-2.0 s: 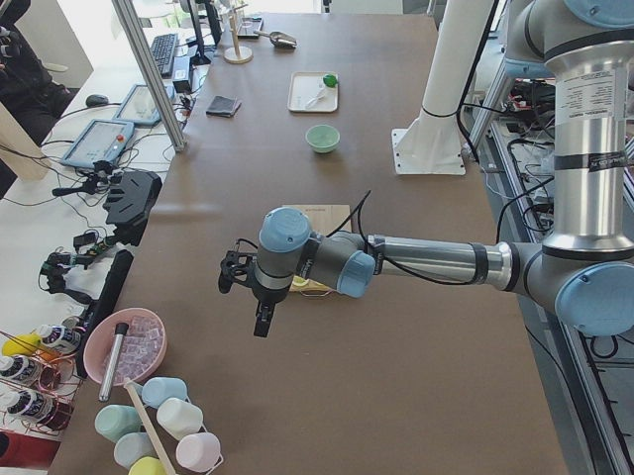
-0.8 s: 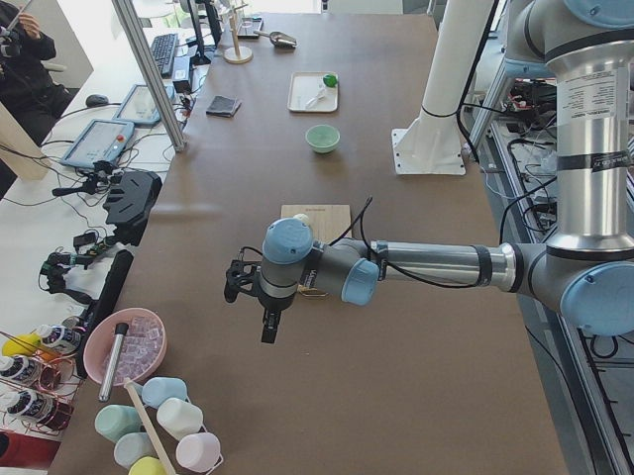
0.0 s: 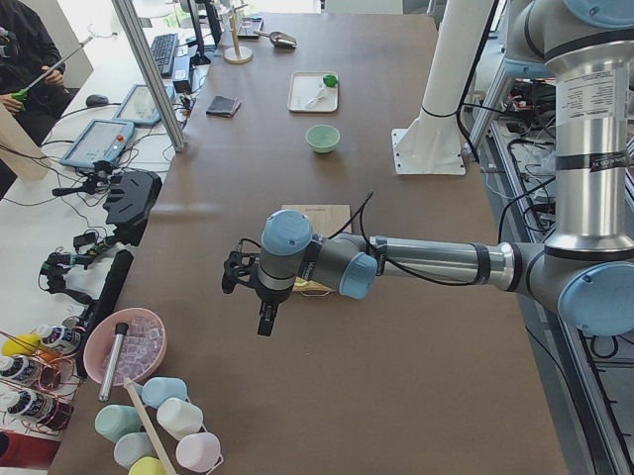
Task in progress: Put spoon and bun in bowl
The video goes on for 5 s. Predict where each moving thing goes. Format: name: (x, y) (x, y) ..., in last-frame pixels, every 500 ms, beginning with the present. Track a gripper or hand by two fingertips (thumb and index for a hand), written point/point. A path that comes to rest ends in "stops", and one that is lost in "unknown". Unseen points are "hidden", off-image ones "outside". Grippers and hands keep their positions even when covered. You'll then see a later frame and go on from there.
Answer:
left gripper: (263, 335)/(266, 332) (260, 318)/(262, 314) (256, 301)/(259, 297) (253, 284)/(256, 280) (254, 261)/(256, 257) (253, 255)/(255, 251) (253, 252)/(255, 248) (253, 251)/(255, 247) (253, 251)/(255, 247) (259, 245)/(261, 241) (270, 233)/(272, 229)
right gripper: outside outside outside (304, 26)/(311, 32) (294, 50)/(304, 58) (297, 74)/(309, 82) (300, 93)/(314, 101) (305, 97)/(317, 104) (308, 99)/(314, 102) (308, 99)/(311, 101) (305, 96)/(307, 99)
hand on the left: (20, 99)/(22, 108) outside outside outside (41, 97)/(44, 105) (48, 100)/(51, 108) (54, 103)/(56, 110) stops
hand on the right: (46, 68)/(49, 76) (55, 71)/(58, 78) (63, 73)/(68, 80) (72, 75)/(78, 82) (60, 82)/(60, 91) (61, 90)/(66, 95) (62, 96)/(71, 98) stops

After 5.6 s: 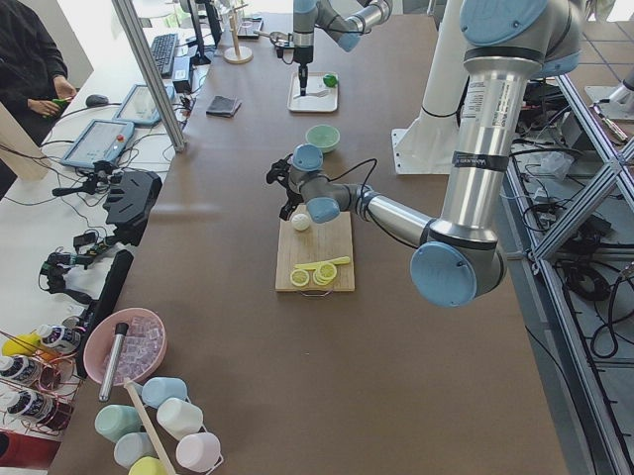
white spoon: (315, 94) (321, 99) (324, 102) (326, 105) (326, 118) (327, 132) hidden hidden hidden hidden (314, 141)
white bun: (301, 222) (301, 222) (303, 218) (307, 212) (298, 198) (288, 185) (291, 166) (296, 147) (307, 142) (318, 139) (328, 136)
left gripper: (283, 220)/(285, 215) (288, 226)/(292, 219) (295, 225)/(300, 217) (305, 221)/(309, 212) (296, 207)/(300, 198) (286, 193)/(290, 184) (290, 174)/(293, 165) (297, 154)/(300, 146) (303, 145)/(306, 138) (310, 137)/(312, 131) (306, 137)/(307, 132)
right gripper: (302, 93)/(303, 96) (309, 99)/(310, 102) (312, 102)/(312, 105) (313, 105)/(313, 108) (314, 118)/(314, 121) (314, 131)/(315, 134) (307, 117)/(308, 121) (298, 98)/(299, 102) (293, 88)/(294, 92) (289, 79)/(290, 83) (286, 69)/(287, 72)

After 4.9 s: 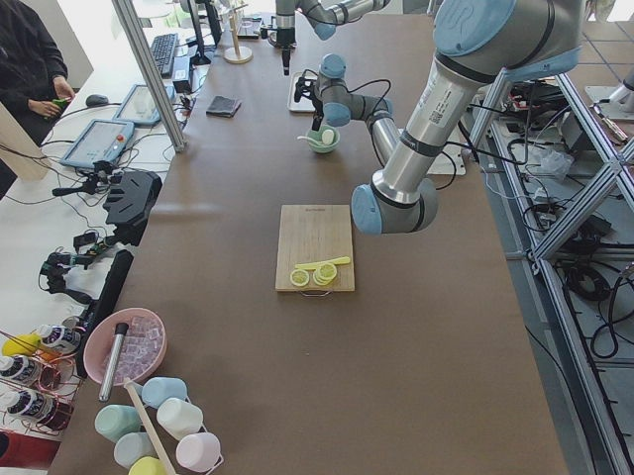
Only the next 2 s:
left gripper: (315, 131)/(317, 126) (264, 167)/(264, 161) (259, 220)/(259, 214) (258, 274)/(259, 269) (257, 328)/(259, 324)
right gripper: (285, 72)/(286, 76) (289, 52)/(291, 55) outside outside outside

